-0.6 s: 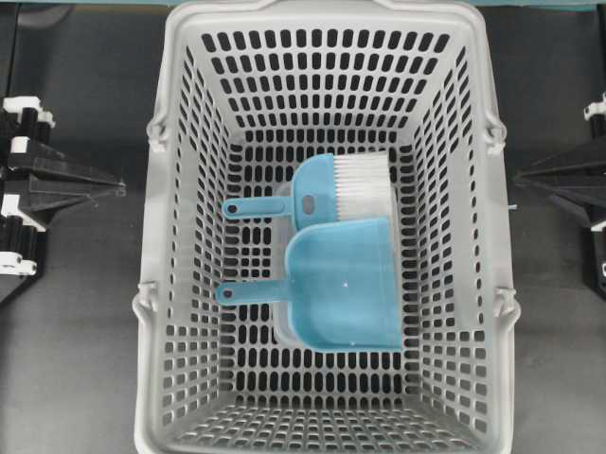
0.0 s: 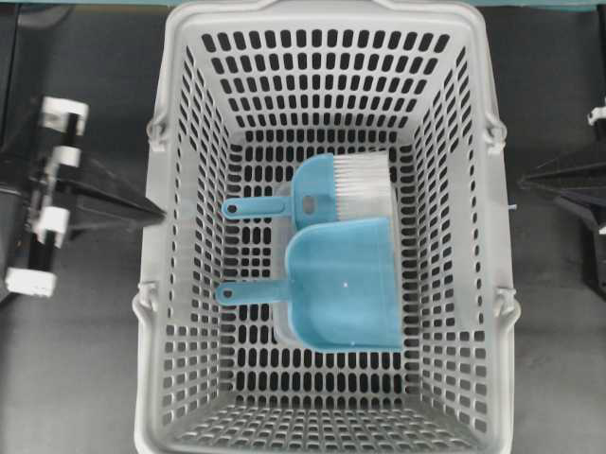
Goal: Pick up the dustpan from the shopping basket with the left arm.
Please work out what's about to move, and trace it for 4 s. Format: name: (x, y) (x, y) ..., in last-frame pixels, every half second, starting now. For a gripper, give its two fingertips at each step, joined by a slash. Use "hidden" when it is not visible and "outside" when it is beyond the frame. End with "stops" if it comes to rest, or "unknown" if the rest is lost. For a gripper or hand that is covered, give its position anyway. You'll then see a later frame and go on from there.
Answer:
blue dustpan: (329, 287) (329, 287) (329, 287) (329, 287) (335, 277) (336, 259) (322, 235) stops
robot's left gripper: (172, 215)/(170, 222) (264, 250)/(263, 260) (275, 248)/(280, 316) (266, 256)/(270, 319) (270, 275)/(271, 300) (271, 256)/(272, 285) (247, 237)/(248, 267) (254, 229)/(255, 259) (259, 232)/(259, 262)
robot's right gripper: (543, 193)/(542, 178) (545, 204)/(543, 189) (545, 208)/(543, 193) stops

